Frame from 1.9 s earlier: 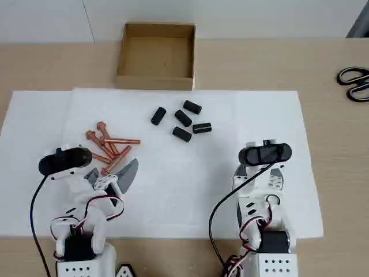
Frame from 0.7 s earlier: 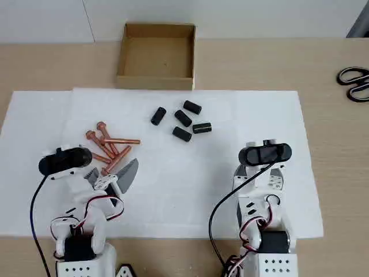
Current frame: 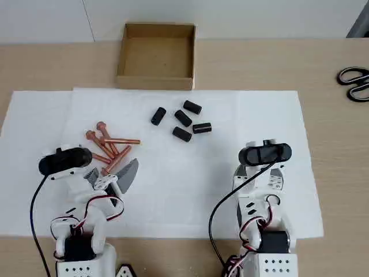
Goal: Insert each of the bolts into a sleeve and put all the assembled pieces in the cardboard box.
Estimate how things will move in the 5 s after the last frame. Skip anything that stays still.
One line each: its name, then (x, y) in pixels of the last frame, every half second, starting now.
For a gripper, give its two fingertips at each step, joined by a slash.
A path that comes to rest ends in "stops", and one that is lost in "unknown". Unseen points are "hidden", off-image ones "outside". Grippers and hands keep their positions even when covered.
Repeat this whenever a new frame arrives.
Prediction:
left gripper: (97, 168)/(137, 158) (97, 168)/(137, 158) (97, 168)/(137, 158) (98, 168)/(139, 159) (100, 168)/(140, 159) (94, 168)/(136, 159) (71, 161)/(117, 149) (66, 155)/(113, 142) (67, 154)/(115, 144) (49, 154)/(95, 140) (43, 154)/(88, 140)
right gripper: (244, 158)/(273, 158) (244, 158)/(273, 158) (244, 158)/(273, 158) (244, 158)/(273, 158) (245, 158)/(274, 158) (246, 157)/(276, 156) (249, 151)/(283, 149) (248, 146)/(280, 143) (247, 129)/(277, 126) (202, 125)/(228, 116) (172, 132)/(196, 120)

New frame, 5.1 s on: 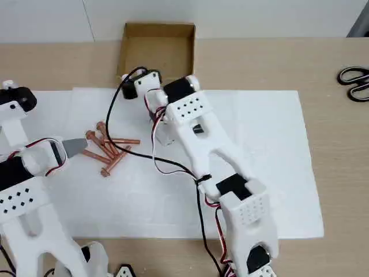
black sleeve: hidden hidden hidden hidden (182, 138) (184, 137) (214, 145) (231, 157) (230, 160) (232, 160) (230, 154)
left gripper: (43, 155)/(88, 140) (43, 155)/(88, 140) (43, 155)/(88, 140) (43, 155)/(88, 140) (43, 155)/(88, 140) (43, 155)/(88, 140) (44, 157)/(90, 143) (45, 158)/(91, 145) (45, 158)/(91, 145) (45, 158)/(91, 145) (49, 156)/(95, 145)
right gripper: (168, 134)/(191, 121) (168, 138)/(191, 125) (172, 138)/(192, 127) (174, 138)/(190, 130) (176, 138)/(189, 132) (179, 137)/(190, 133) (208, 146)/(219, 143) (225, 158)/(237, 155) (224, 161)/(236, 159) (226, 161)/(238, 158) (224, 155)/(236, 152)

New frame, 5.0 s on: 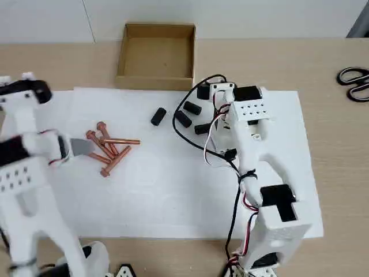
copper bolt: (120, 141) (120, 141) (120, 141) (120, 141) (121, 143) (126, 154) (125, 155) (133, 159) (124, 159) (126, 160) (123, 162)
copper bolt: (116, 161) (116, 161) (116, 161) (116, 161) (118, 163) (127, 170) (126, 170) (126, 170) (123, 168) (125, 170) (126, 170)
copper bolt: (108, 138) (108, 138) (108, 138) (108, 138) (108, 138) (108, 137) (108, 137) hidden (135, 133) stops
left gripper: (49, 156)/(95, 145) (75, 142)/(119, 132) (93, 145)/(134, 126) (98, 148)/(132, 124) (103, 154)/(129, 136) (107, 153)/(118, 149) (107, 153)/(119, 150) (120, 148)/(132, 151) (114, 148)/(126, 151) (114, 149)/(128, 154) (113, 151)/(127, 156)

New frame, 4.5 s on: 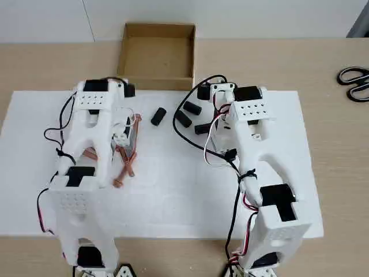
black sleeve: (231, 154) (231, 154) (231, 154) (231, 154) (231, 154) (231, 154) (237, 150) (245, 145) hidden hidden hidden
copper bolt: (126, 160) (123, 162) (120, 164) (118, 164) (118, 163) (113, 151) (110, 137) (107, 124) (133, 113) (163, 113) (179, 121)
left gripper: (114, 149)/(128, 154) (113, 151)/(127, 156) (112, 153)/(126, 159) (112, 154)/(124, 159) (113, 154)/(123, 159) (109, 140)/(119, 142) (103, 127)/(116, 126) (97, 113)/(113, 111) (120, 101)/(136, 96) (151, 100)/(166, 96) (168, 107)/(183, 104)
right gripper: (225, 155)/(236, 152) (225, 155)/(236, 152) (225, 155)/(236, 152) (225, 155)/(236, 152) (225, 155)/(236, 152) (225, 155)/(236, 152) (230, 150)/(243, 146) (236, 144)/(251, 139) (229, 147)/(244, 141) (202, 159)/(215, 152) (192, 163)/(205, 156)

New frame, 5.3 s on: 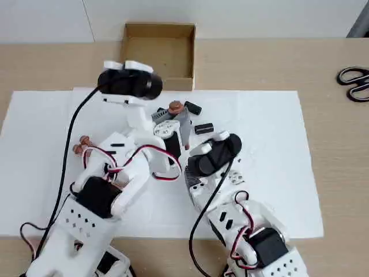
copper bolt: (181, 124) (180, 128) (180, 131) (179, 134) (183, 137) (184, 139) (187, 143) (189, 149) (189, 160) (191, 164) (197, 166)
left gripper: (169, 110)/(185, 107) (168, 113)/(184, 110) (168, 117)/(184, 113) (167, 120)/(183, 117) (171, 122)/(187, 119) (172, 125)/(188, 122) (175, 129)/(191, 125) (178, 135)/(193, 133) (176, 147)/(192, 146) (168, 150)/(187, 150) (145, 149)/(172, 150)

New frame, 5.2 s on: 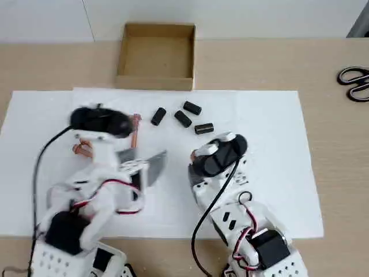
black sleeve: hidden (227, 121) hidden hidden hidden hidden (179, 70) hidden (179, 70) stops
copper bolt: (199, 167) (222, 125) hidden (165, 46) hidden hidden (180, 67) hidden (180, 67) stops
left gripper: (135, 148)/(167, 150) (80, 150)/(113, 146) (70, 151)/(103, 148) (72, 154)/(104, 151) stops
right gripper: (191, 164)/(205, 158) (215, 129)/(229, 124) (187, 49)/(200, 44) (163, 47)/(174, 43) (162, 43)/(182, 36) (162, 16)/(186, 9) (184, 56)/(208, 50) (171, 83)/(195, 76) (150, 113)/(172, 104) (149, 119)/(170, 110) (150, 121)/(171, 112)

